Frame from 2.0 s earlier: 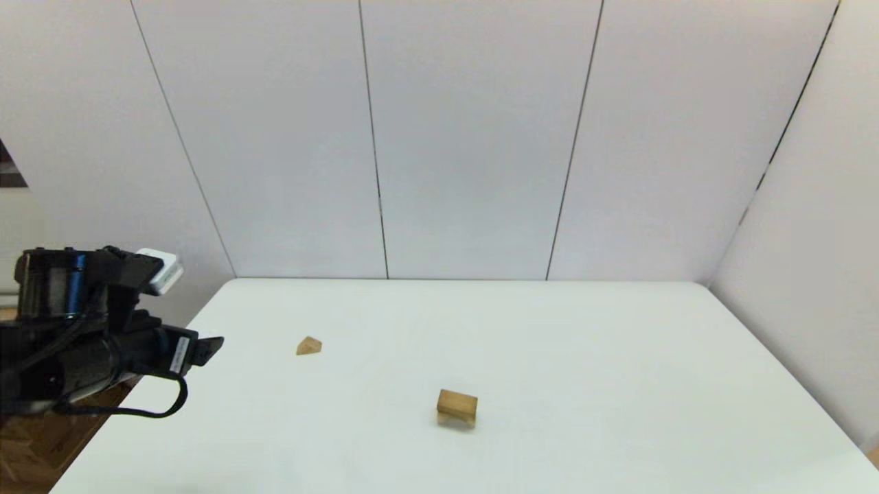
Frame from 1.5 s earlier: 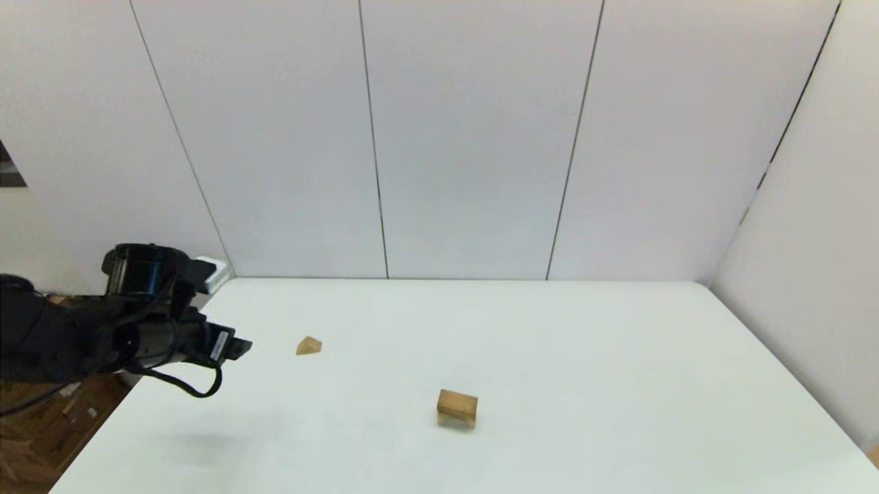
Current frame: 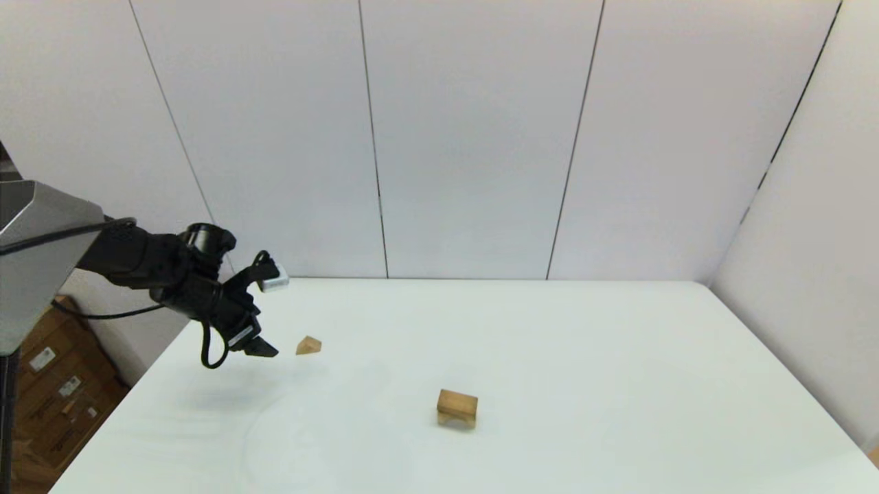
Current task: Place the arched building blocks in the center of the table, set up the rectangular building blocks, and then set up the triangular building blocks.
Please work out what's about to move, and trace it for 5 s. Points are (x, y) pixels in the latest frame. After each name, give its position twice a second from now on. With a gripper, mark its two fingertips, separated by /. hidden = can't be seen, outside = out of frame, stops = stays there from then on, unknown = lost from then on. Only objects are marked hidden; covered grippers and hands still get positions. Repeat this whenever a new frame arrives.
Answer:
triangular wooden block: (309, 346) (309, 346) (309, 346) (309, 346) (309, 346) (309, 346) (309, 346) (308, 346) (322, 332) (368, 329) (432, 354)
robot's left gripper: (256, 315)/(275, 352) (277, 314)/(289, 350) (298, 325)/(308, 360) (300, 333)/(309, 367) (303, 329)/(313, 363) (306, 330)/(317, 363) (308, 335)/(315, 357) (310, 341)/(312, 348) (316, 332)/(318, 339) (377, 304)/(379, 313) (447, 334)/(449, 345)

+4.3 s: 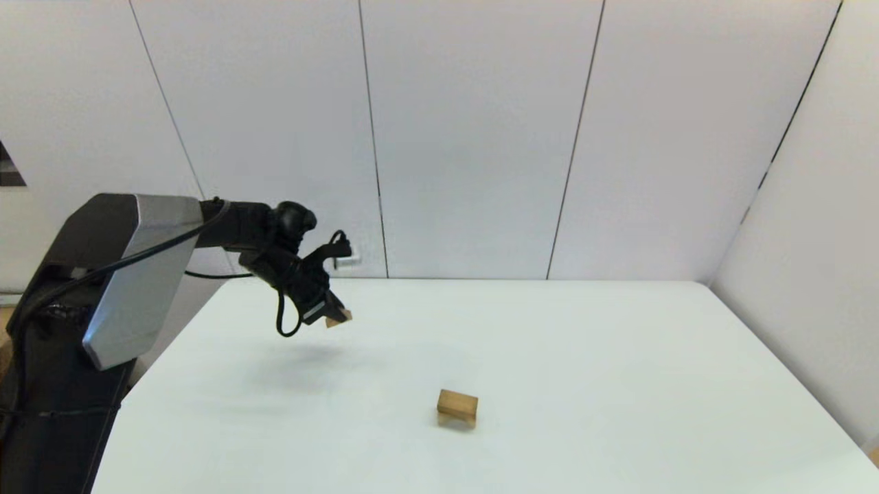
triangular wooden block: (338, 317) (402, 342) (457, 367) (455, 389) (459, 399) (463, 406) (460, 403) (457, 398) stops
robot's left gripper: (340, 312)/(342, 320) (424, 317)/(425, 327) (463, 359)/(464, 371) (461, 380)/(462, 391) (467, 393)/(468, 404) (468, 397)/(469, 409) (466, 393)/(467, 405) (463, 390)/(463, 401) stops

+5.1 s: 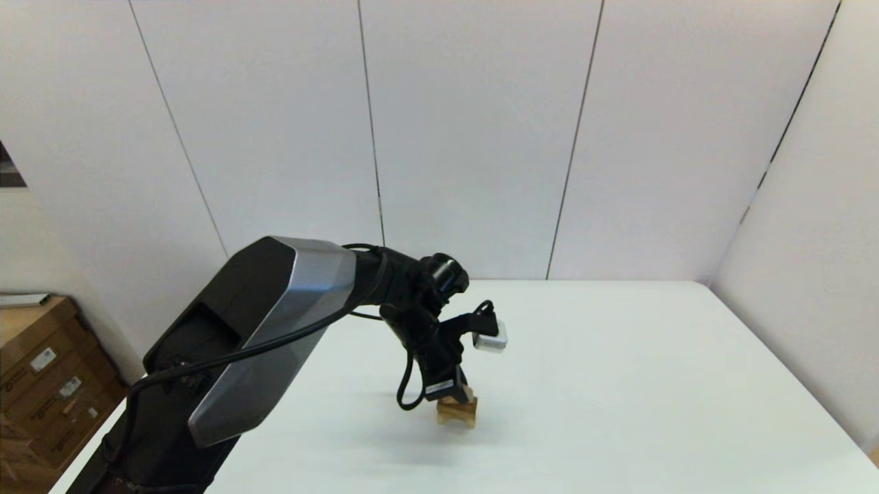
robot's left gripper: (463, 386)/(465, 397) (463, 388)/(464, 398) (463, 387)/(465, 398) (462, 379)/(465, 410) (467, 348)/(474, 393) (448, 245)/(475, 298) (192, 62)/(205, 135) outside outside outside outside

